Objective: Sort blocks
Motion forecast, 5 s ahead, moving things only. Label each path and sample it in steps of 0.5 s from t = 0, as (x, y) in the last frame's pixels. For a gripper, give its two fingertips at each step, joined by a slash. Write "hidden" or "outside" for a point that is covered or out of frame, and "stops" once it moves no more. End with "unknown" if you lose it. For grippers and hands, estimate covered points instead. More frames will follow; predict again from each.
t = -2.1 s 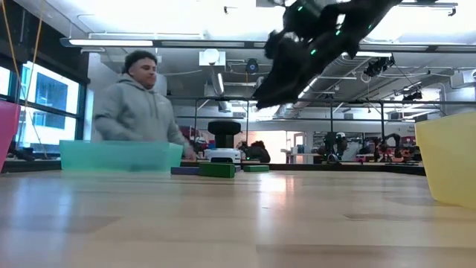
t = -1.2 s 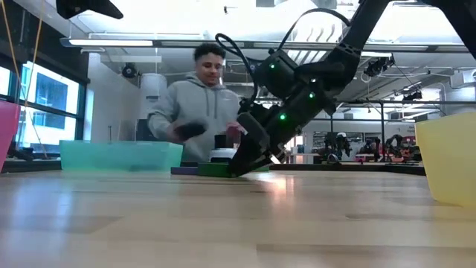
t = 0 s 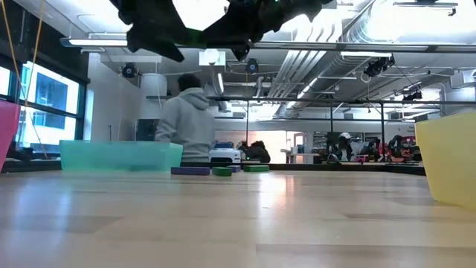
green block: (222, 171) (222, 171) (222, 171) (222, 171) (222, 171) (223, 170) (226, 102) (217, 7) hidden hidden hidden
robot's left gripper: (183, 59)/(189, 43) (193, 44)/(194, 42) outside outside outside (71, 8)/outside outside outside outside outside outside
robot's right gripper: (203, 38)/(203, 39) (208, 43)/(208, 44) (222, 28)/(221, 40) (220, 66)/(223, 74) (215, 137)/(228, 142) (225, 180)/(236, 180) (241, 112)/(241, 113) (207, 7)/(207, 9) outside outside (247, 85)/(252, 93)

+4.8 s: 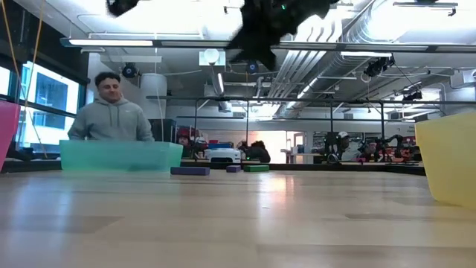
green block: (256, 168) (256, 168) (256, 168) (260, 169) (275, 175) (279, 176) (266, 176) hidden hidden hidden hidden
robot's left gripper: outside outside outside outside (60, 18)/outside (83, 21)/(78, 1) (128, 4)/outside outside (190, 24)/(196, 4) (211, 12)/outside (218, 2)/outside
robot's right gripper: (224, 46)/(227, 56) (255, 118)/(262, 123) (253, 152)/(261, 153) (258, 167)/(266, 168) (281, 152)/(283, 160) (295, 148)/(287, 151) (286, 177)/(280, 175) (255, 146)/(250, 147) (278, 183)/(277, 183) (259, 19)/(259, 23) outside

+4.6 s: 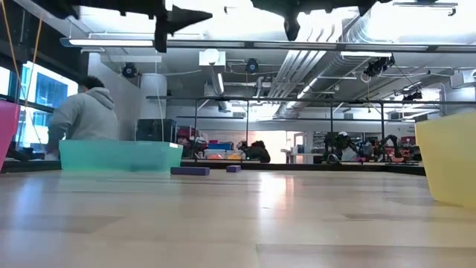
purple block: (190, 170) (190, 170) (190, 170) (190, 170) (190, 170) (190, 170) (190, 170) (190, 170) (188, 171) (190, 139) (154, 126)
robot's left gripper: (213, 13)/outside outside outside outside (147, 9)/(146, 1) outside outside (208, 112)/(207, 109) (197, 171)/(193, 174) (200, 154)/(200, 154) (156, 115)/(157, 115)
robot's right gripper: outside/(256, 4) outside outside outside (248, 2)/(246, 27) (248, 10)/(247, 34) (248, 13)/(248, 37) outside/(258, 0) outside outside outside

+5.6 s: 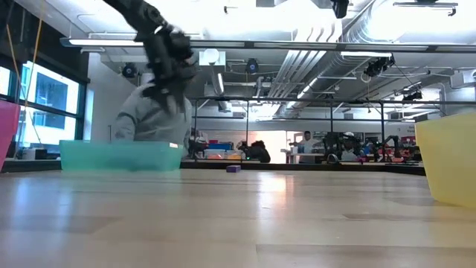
purple block: (234, 169) (234, 169) (234, 169) (223, 168) (211, 166) (192, 135) (177, 105) hidden hidden hidden hidden
robot's left gripper: (169, 117)/(179, 113) (229, 135)/(242, 131) (224, 166)/(239, 165) (222, 168)/(229, 167) (195, 170)/(199, 170) (201, 132)/(204, 132) (148, 121)/(153, 121) (153, 98)/(164, 94) (175, 34)/(182, 20) (170, 55)/(180, 41) (177, 40)/(186, 25)

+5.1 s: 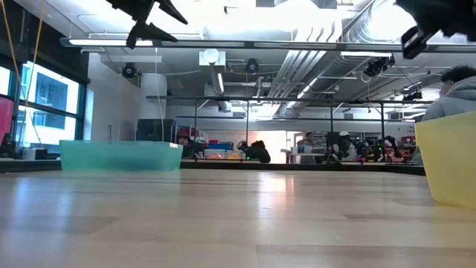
robot's left gripper: (177, 40)/(186, 25) (161, 31)/(169, 17) (126, 12)/outside (134, 42)/(135, 26) (135, 77)/(137, 60) (131, 63)/(126, 47) (125, 67)/(115, 52) (121, 70)/(110, 46) (117, 60)/(117, 59) stops
robot's right gripper: outside (379, 33)/(379, 33) (374, 69)/(374, 69) stops

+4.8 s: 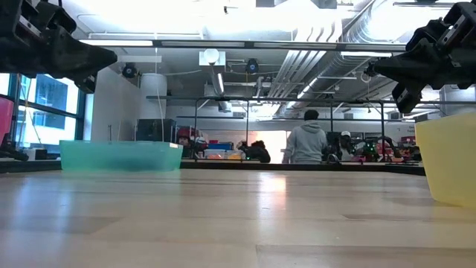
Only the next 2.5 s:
robot's right gripper: (374, 69)/(374, 69) (388, 54)/(388, 54) (386, 59)/(386, 59) stops

